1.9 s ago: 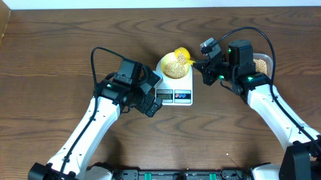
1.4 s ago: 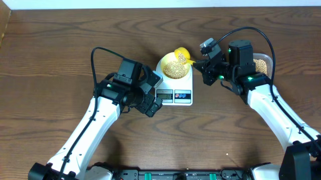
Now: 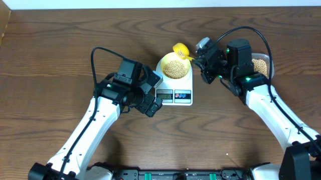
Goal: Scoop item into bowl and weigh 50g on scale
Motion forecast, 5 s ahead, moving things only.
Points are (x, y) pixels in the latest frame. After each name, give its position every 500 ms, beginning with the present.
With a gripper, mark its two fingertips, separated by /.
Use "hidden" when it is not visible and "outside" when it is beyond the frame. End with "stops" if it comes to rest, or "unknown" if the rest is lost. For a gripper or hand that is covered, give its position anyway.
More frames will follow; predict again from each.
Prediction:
yellow measuring scoop: (185, 53) (185, 53) (178, 57) (203, 38) (240, 45) (254, 59) (259, 66) (254, 66) (249, 66) (250, 68) (252, 68)
robot's right gripper: (193, 61)/(193, 61) (193, 60)/(193, 60) (187, 63)/(187, 63) (213, 43)/(213, 43) (244, 52)/(244, 52) (256, 67)/(256, 67) (258, 72)/(258, 72) (250, 71)/(250, 71) (246, 71)/(246, 71) (248, 73)/(248, 73) (252, 72)/(252, 72)

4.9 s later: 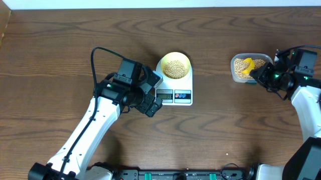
yellow measuring scoop: (251, 69) (255, 67) (258, 66) (261, 64) (260, 58) (258, 50) (223, 44) (207, 44) (197, 45) (191, 47) (186, 50)
robot's right gripper: (252, 72)/(252, 72) (251, 71)/(251, 71) (261, 71)/(261, 71) (266, 69)/(266, 69) (267, 65)/(267, 65) (265, 58)/(265, 58) (233, 51)/(233, 51) (216, 50)/(216, 50) (204, 50)/(204, 50) (199, 55)/(199, 55) (195, 57)/(195, 57)

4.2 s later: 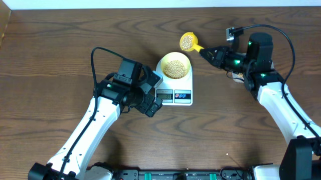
yellow measuring scoop: (194, 45) (189, 48) (184, 52) (183, 54) (182, 55) (182, 56) stops
robot's right gripper: (201, 51)/(201, 51) (197, 57)/(197, 57) (193, 59)/(193, 59) (191, 61)/(191, 61) stops

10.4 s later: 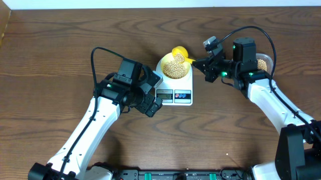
yellow measuring scoop: (185, 57) (184, 57) (184, 57) (184, 57) (183, 57) (182, 58) (182, 58) (182, 58) (182, 56) (186, 50) (204, 40)
robot's right gripper: (194, 63)/(194, 63) (193, 62)/(193, 62) (194, 62)/(194, 62) (192, 64)/(192, 64) (192, 62)/(192, 62) (191, 64)/(191, 64) (191, 64)/(191, 64) (191, 64)/(191, 64) (191, 63)/(191, 63) (193, 57)/(193, 57) (211, 45)/(211, 45)

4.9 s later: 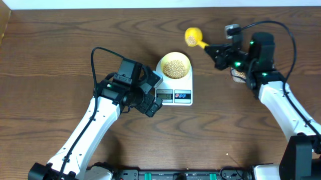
yellow measuring scoop: (198, 40) (228, 36) (253, 47) (261, 59) (262, 66) (263, 73) stops
robot's right gripper: (206, 48)/(206, 48) (234, 42)/(234, 42) (265, 54)/(265, 54) (271, 68)/(271, 68) (269, 74)/(269, 74) (263, 72)/(267, 79) (268, 80)/(280, 101) (280, 86)/(293, 108) (310, 84)/outside (296, 124)/outside (301, 112)/outside

